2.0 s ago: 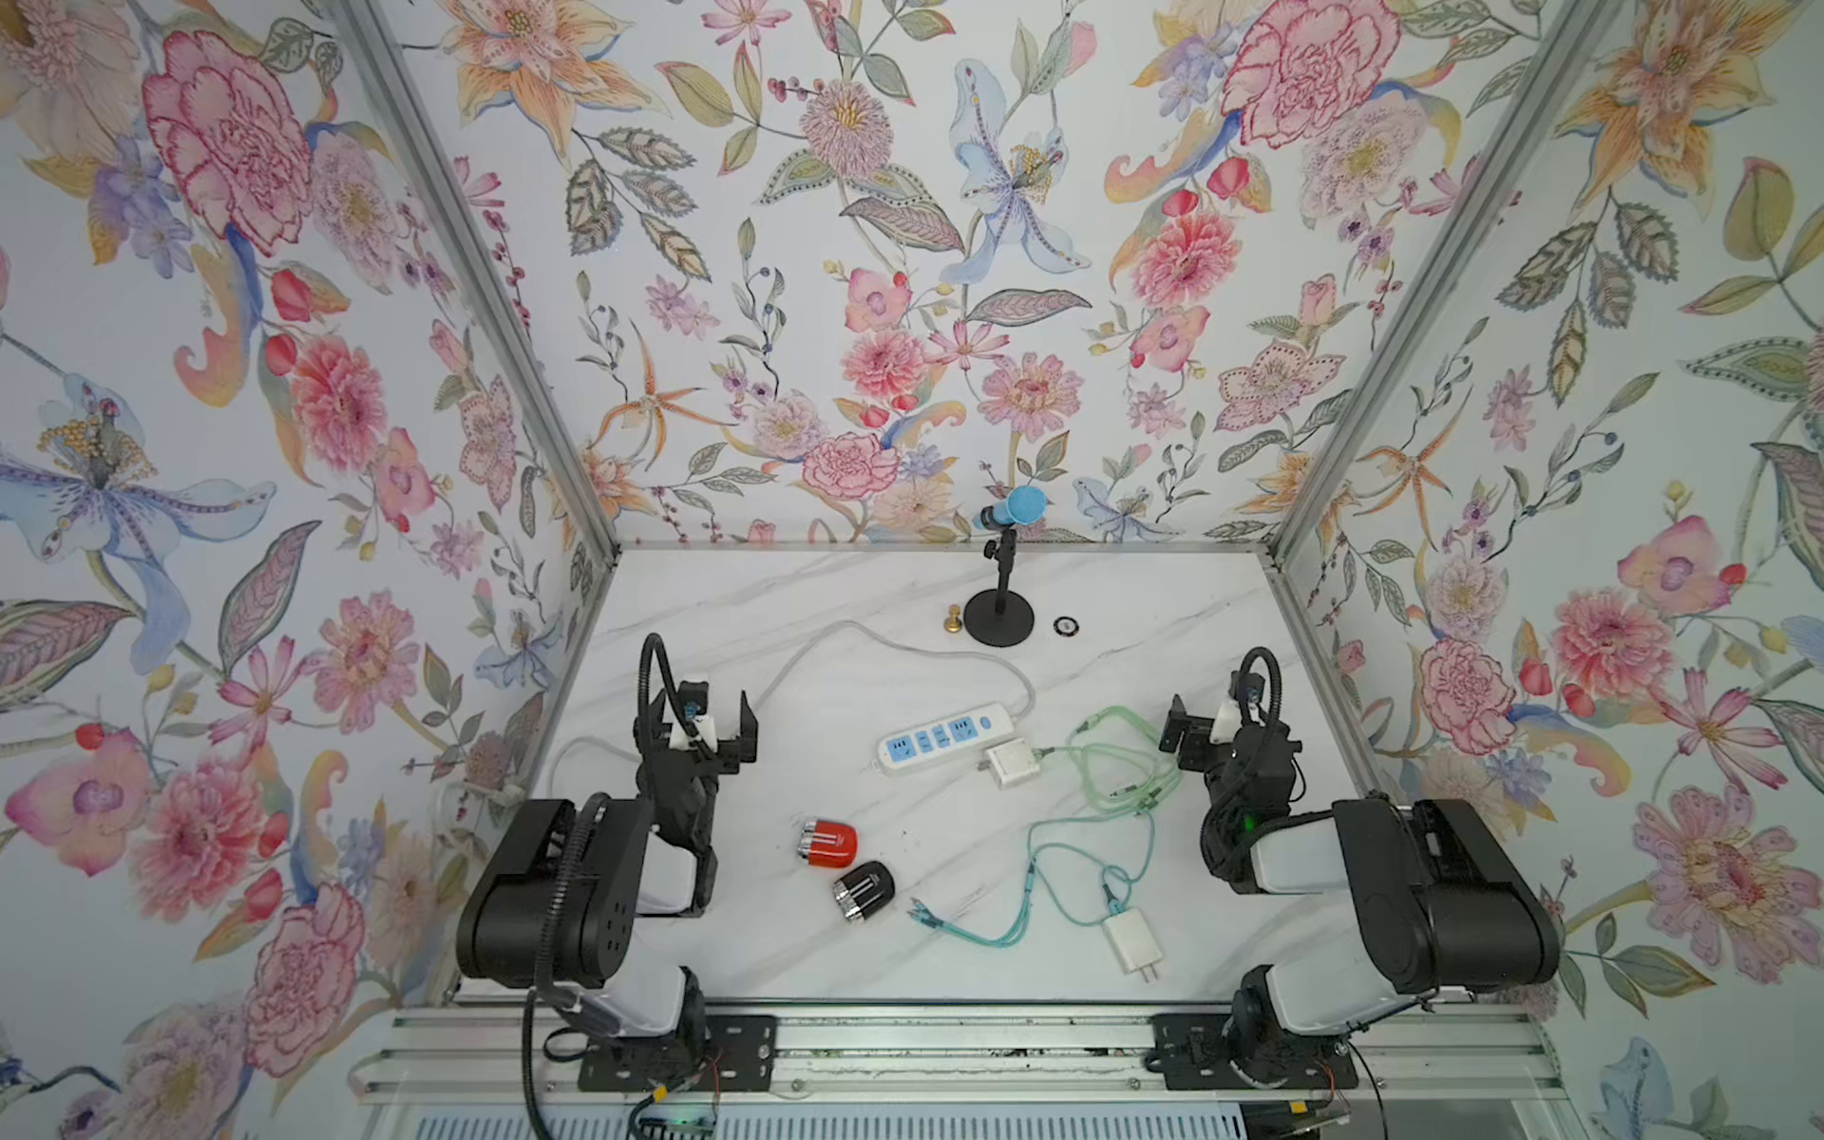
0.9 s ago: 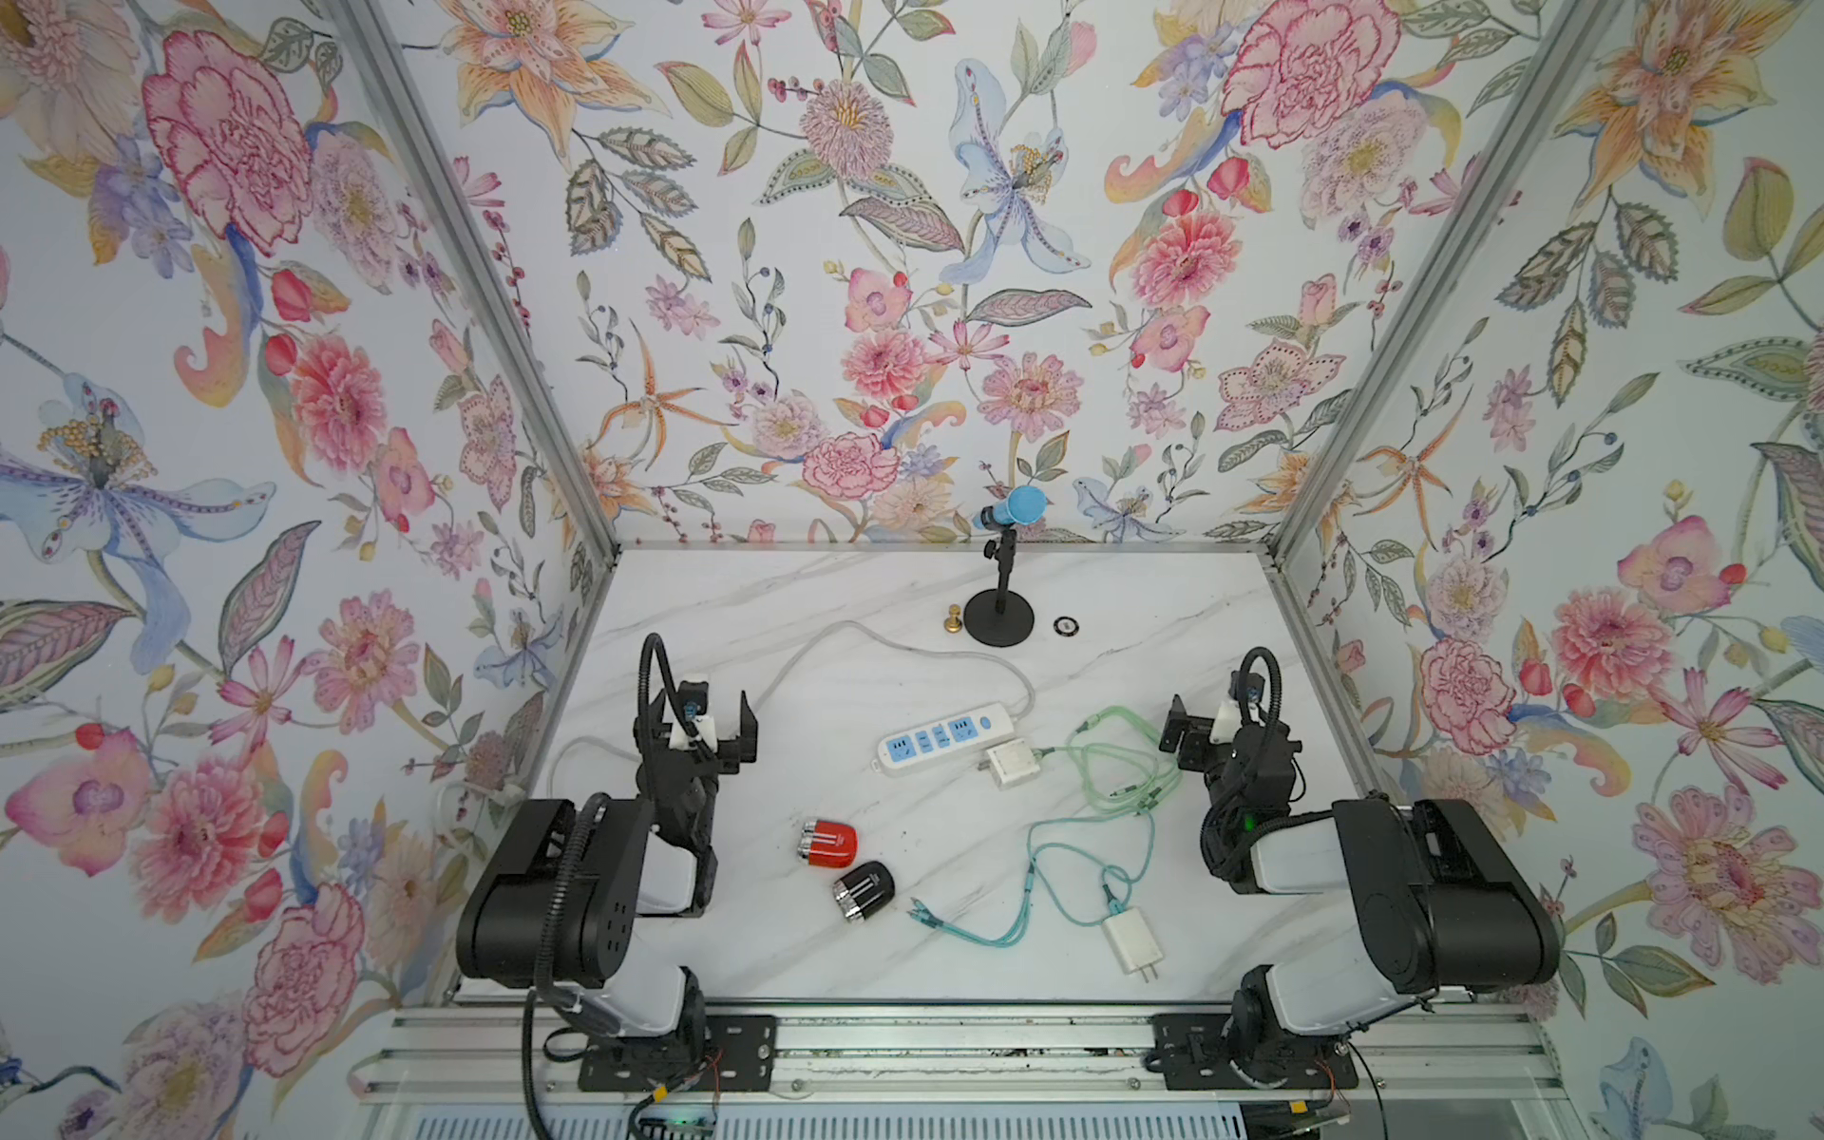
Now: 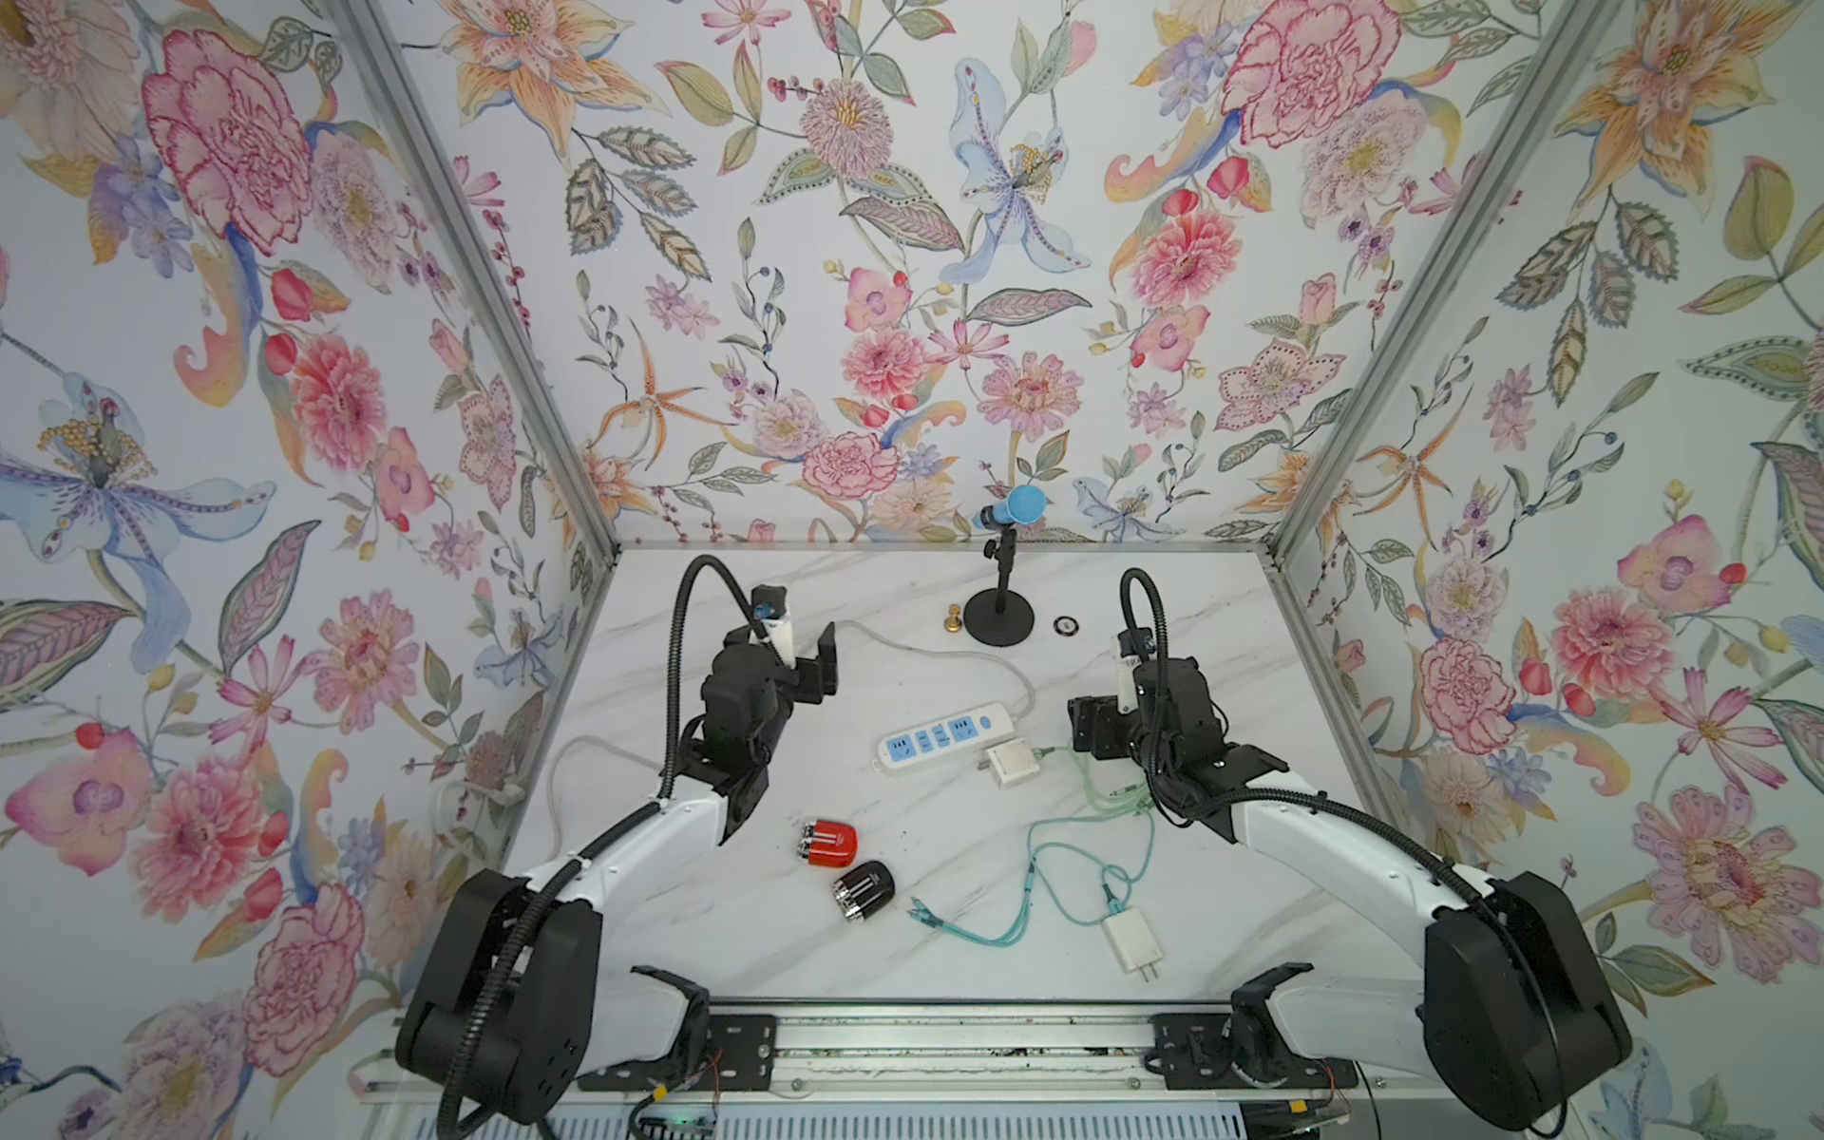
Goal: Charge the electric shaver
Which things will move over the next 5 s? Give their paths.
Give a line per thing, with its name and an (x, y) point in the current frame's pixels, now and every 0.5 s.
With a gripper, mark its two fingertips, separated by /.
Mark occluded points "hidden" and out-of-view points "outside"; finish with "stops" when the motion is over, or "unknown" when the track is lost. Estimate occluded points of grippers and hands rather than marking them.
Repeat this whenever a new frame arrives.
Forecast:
white charger with green cable: (1012, 761) (1012, 761) (1012, 761) (1012, 761) (1011, 761) (1009, 759) (1020, 748) (1020, 739) stops
light green cable: (1117, 761) (1117, 761) (1117, 761) (1117, 761) (1117, 761) (1113, 760) (1103, 756) (1091, 747) (1079, 738) stops
left gripper: (829, 624)/(775, 624) (961, 704)/(926, 684) (973, 715)/(938, 693) (974, 715)/(940, 693) (975, 716)/(941, 694) (980, 722)/(947, 699) (991, 726)/(964, 704) (1004, 734)/(980, 706) (1016, 742)/(996, 708) stops
right gripper: (1072, 704)/(1112, 698) (1026, 735)/(1057, 710) (1032, 748)/(1067, 725) (1032, 743)/(1068, 726) (1028, 740)/(1060, 727) (1028, 734)/(1049, 724) (1034, 713)/(1047, 702) (1028, 701)/(1039, 689) (1023, 688)/(1031, 677) stops

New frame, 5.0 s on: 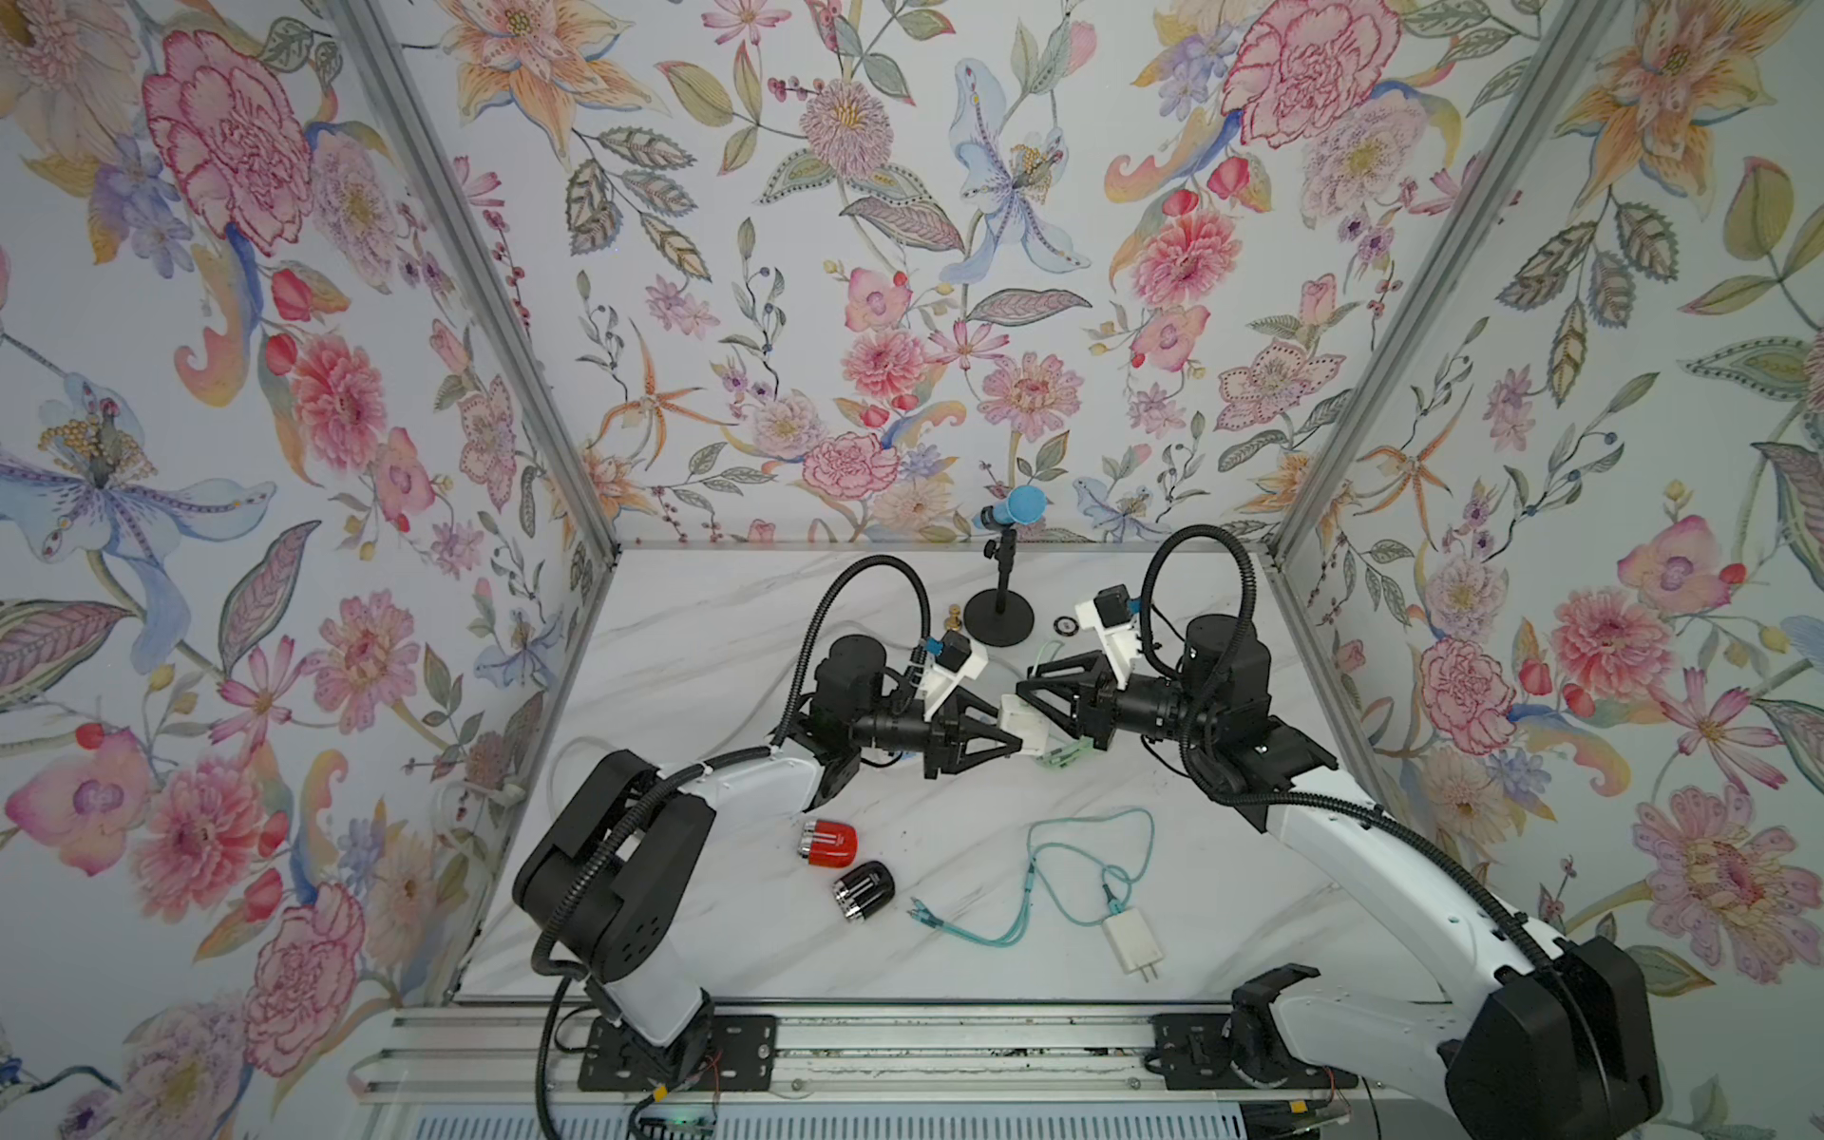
white charger with green cable: (1023, 727) (1014, 725) (1012, 724) (1012, 723) (1014, 722) (1016, 714) (1017, 701) (1003, 700) (983, 703) stops
left gripper: (1023, 744)/(1009, 715) (1021, 748)/(1009, 720) (1020, 751)/(1009, 722) (1021, 752)/(1009, 723) (1025, 750)/(1011, 722) (1016, 743)/(998, 709) (999, 732)/(975, 689) (944, 699)/(908, 668) (876, 658)/(826, 647) (858, 646)/(804, 641) (858, 645)/(804, 641)
right gripper: (1017, 690)/(1029, 670) (1029, 721)/(1045, 692) (1030, 731)/(1047, 700) (1024, 733)/(1040, 708) (1019, 735)/(1032, 719) (1016, 723)/(1026, 713) (1013, 704)/(1022, 695) (993, 705)/(1007, 696) (967, 713)/(988, 705) stops

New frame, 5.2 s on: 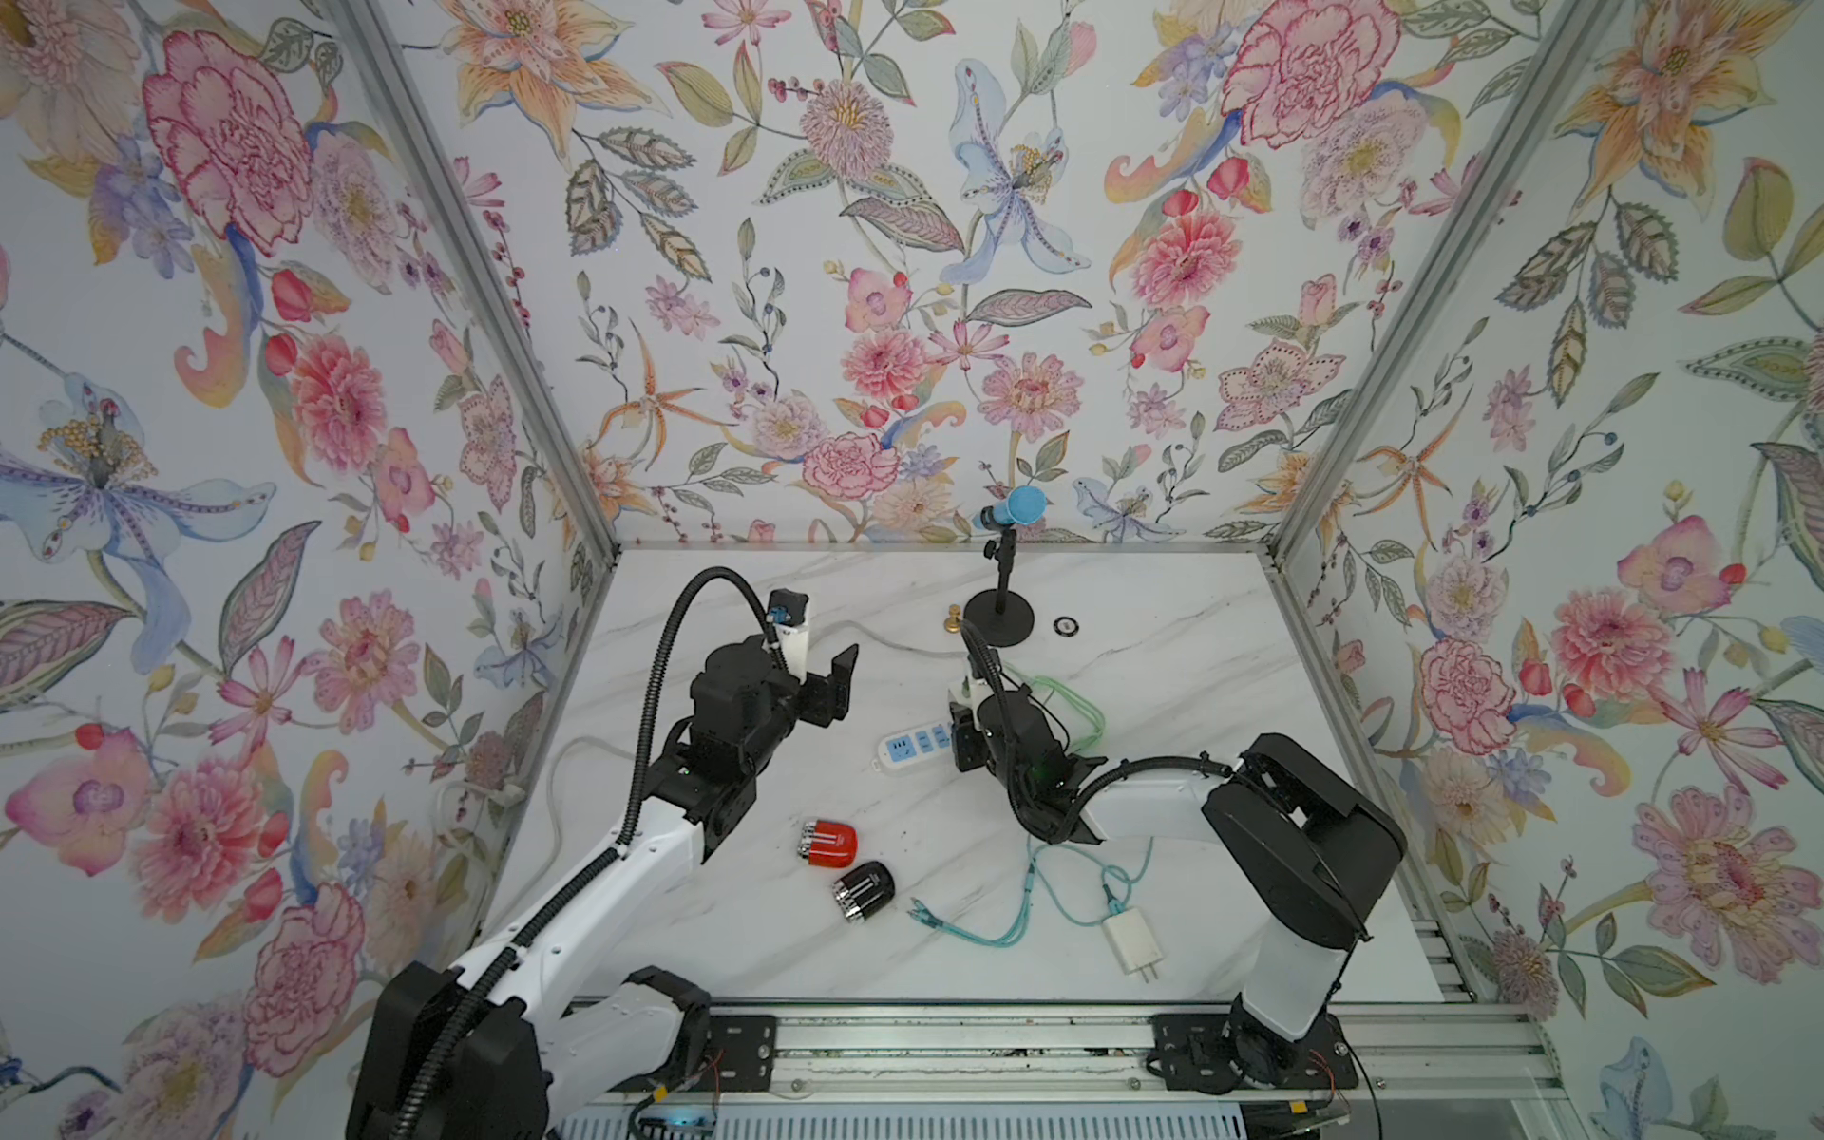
right gripper: (955, 721)/(980, 712) (955, 724)/(980, 714) (958, 731)/(983, 720) (957, 735)/(989, 723) (951, 734)/(995, 720) (947, 728)/(994, 714) (956, 739)/(998, 721) (1009, 741)/(1042, 723) (1067, 739)/(1089, 717) (1108, 721)/(1119, 695) (1092, 713)/(1102, 691)

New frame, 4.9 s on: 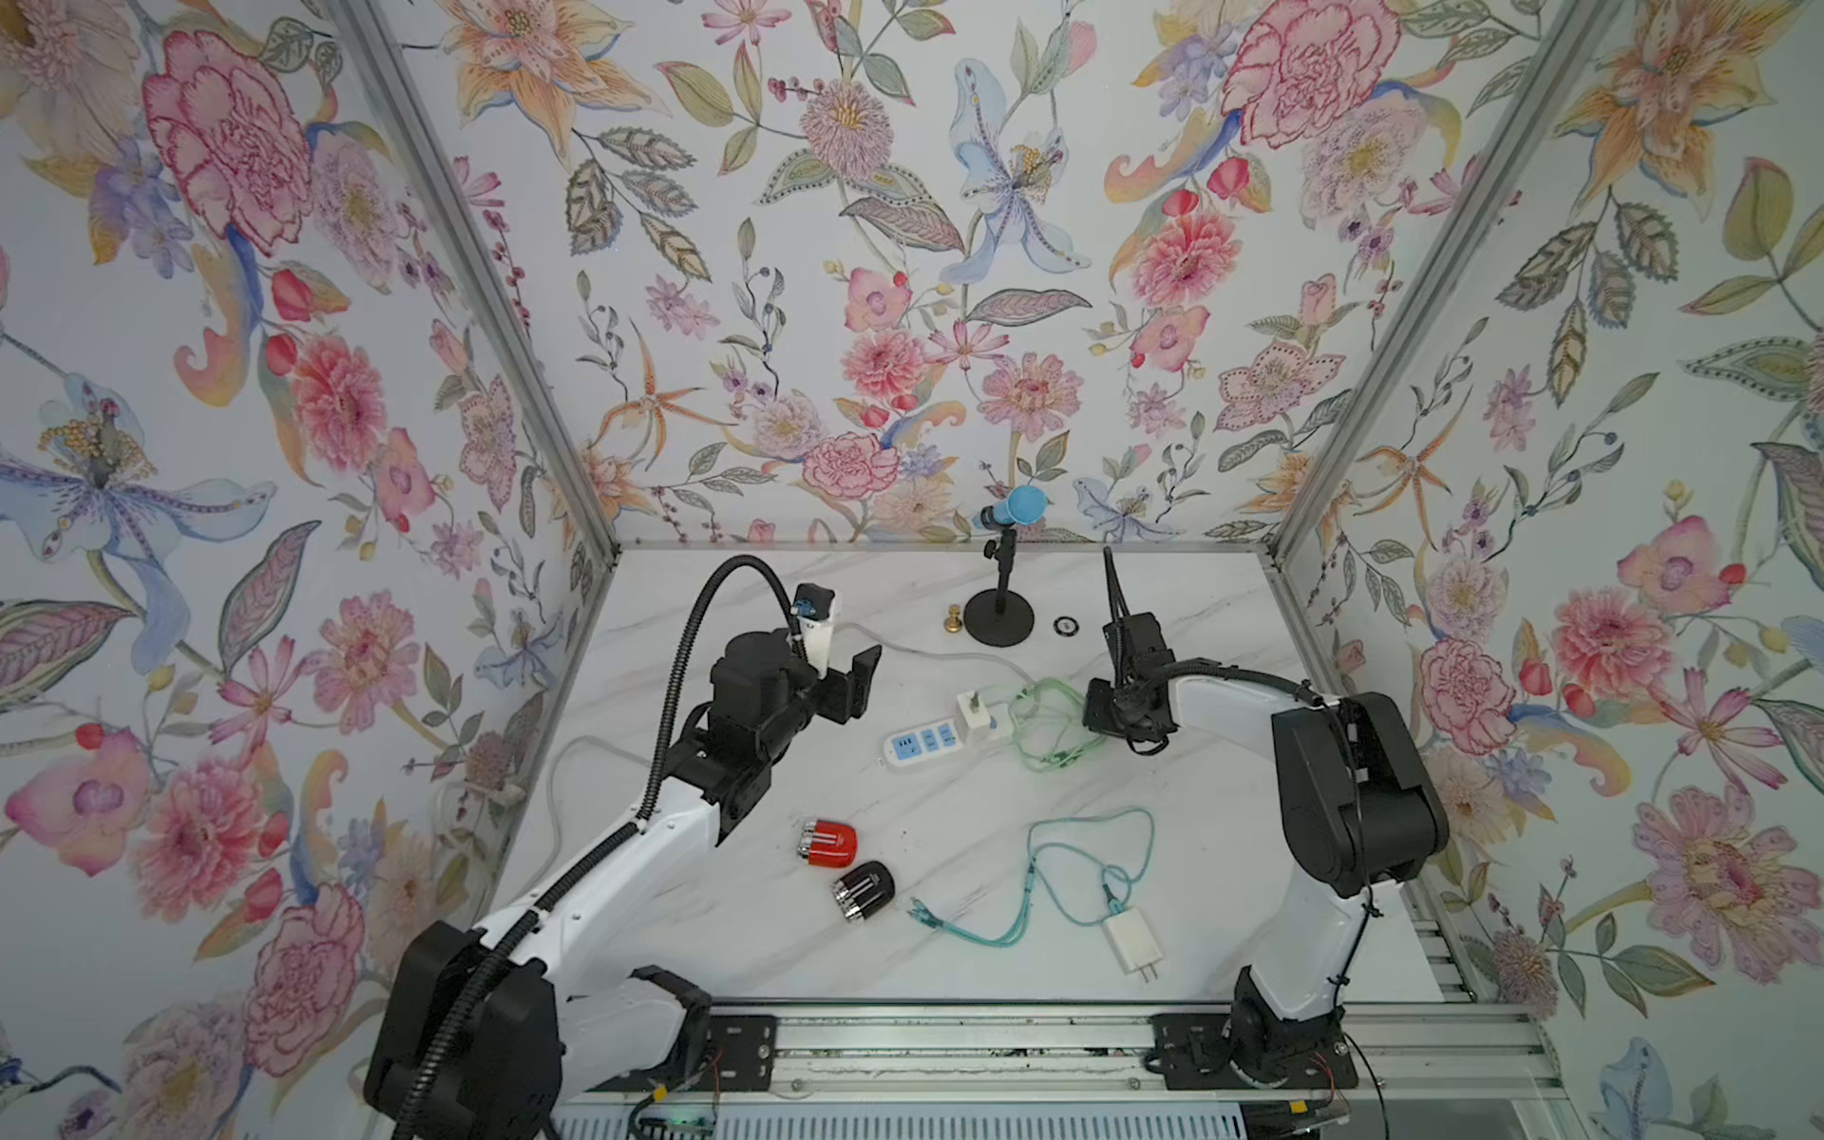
left gripper: (881, 644)/(826, 636) (891, 649)/(840, 638) (951, 687)/(907, 654) (1045, 735)/(1016, 685) (1081, 760)/(1062, 715) (1089, 757)/(1078, 725) (1091, 747)/(1086, 731) (1088, 748)/(1083, 739) (1065, 754)/(1062, 745) (1033, 771)/(1030, 763) (1019, 771)/(1016, 762)
right gripper: (1086, 715)/(1097, 693) (1115, 702)/(1121, 687) (1125, 693)/(1131, 679) (1131, 679)/(1137, 668) (1126, 679)/(1131, 669) (1119, 676)/(1125, 667) (1112, 678)/(1123, 666) (1114, 675)/(1126, 663) (1114, 697)/(1126, 681) (1062, 740)/(1085, 714) (1033, 770)/(1056, 739)

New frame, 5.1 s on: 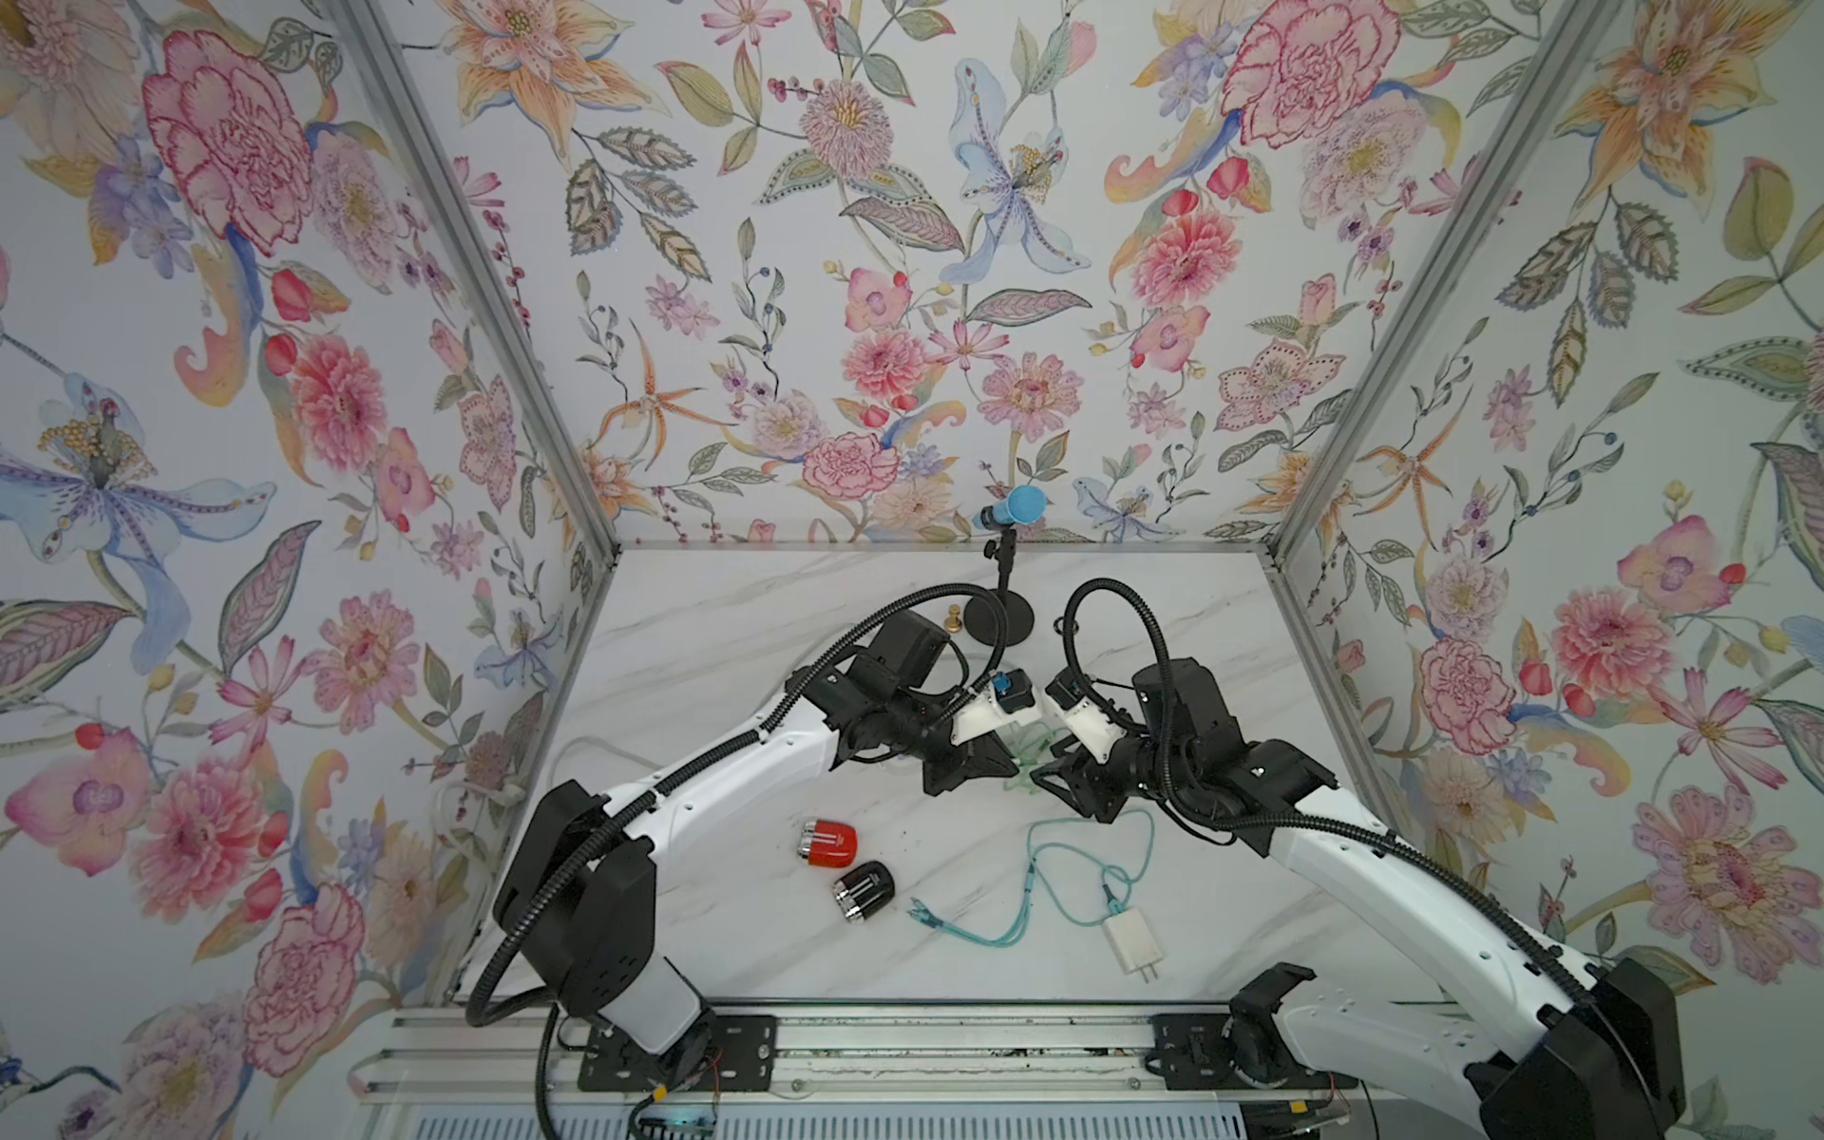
left gripper: (1017, 769)/(1015, 761) (1012, 766)/(1007, 750) (1009, 748)/(1002, 726) (1009, 729)/(1001, 705) (1011, 726)/(1006, 713) (1008, 726)/(1006, 717) (1002, 739)/(999, 732) stops
right gripper: (1029, 775)/(1052, 744) (1033, 769)/(1044, 752) (1031, 763)/(1039, 753) (1026, 757)/(1035, 748) (1026, 746)/(1035, 737) (1022, 747)/(1035, 733) (1013, 758)/(1031, 732) (1006, 754)/(1019, 730) (999, 756)/(1009, 734) stops

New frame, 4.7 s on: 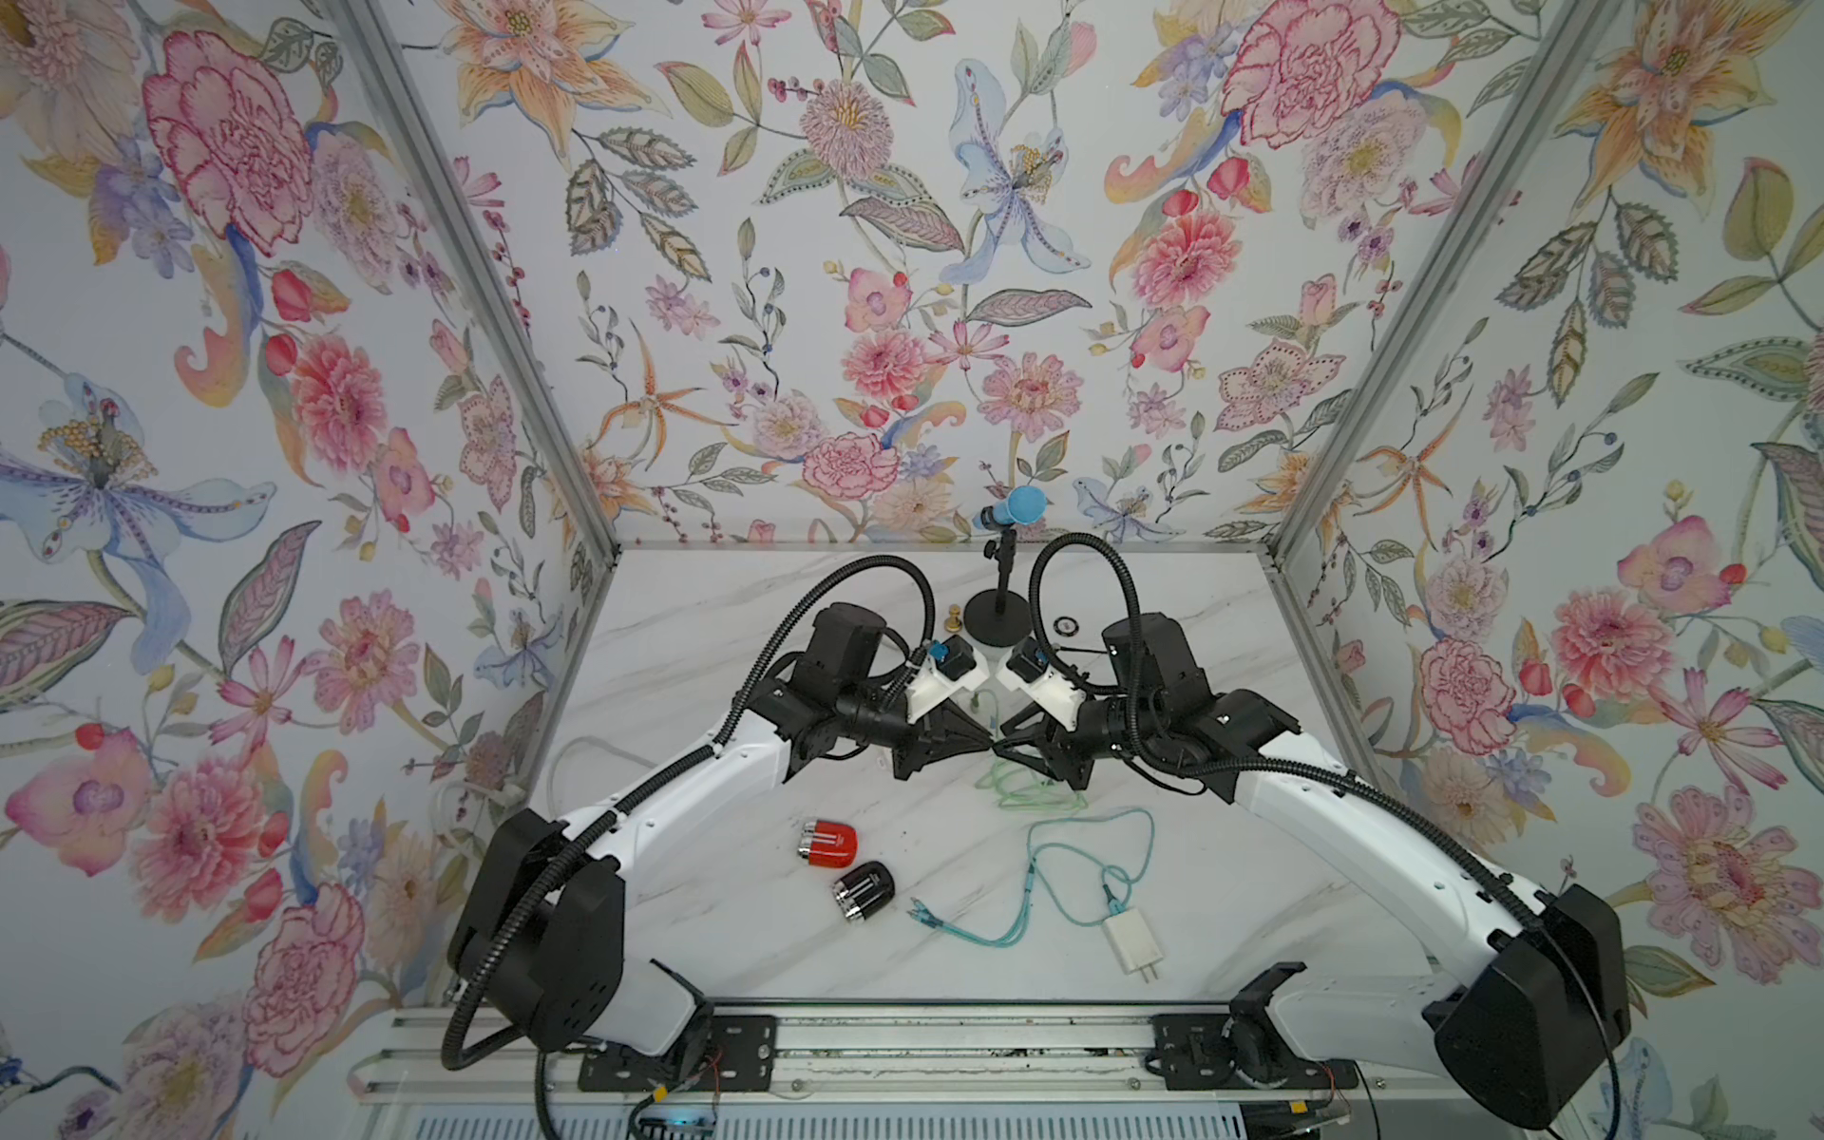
left gripper: (995, 744)/(992, 738) (997, 741)/(994, 733) (995, 746)/(988, 726) (913, 731)/(893, 712) (850, 851)/(815, 841) (842, 875)/(801, 870) (845, 880)/(803, 880) (866, 861)/(826, 864) (878, 832)/(835, 846) (863, 849)/(818, 864) (855, 844)/(809, 861)

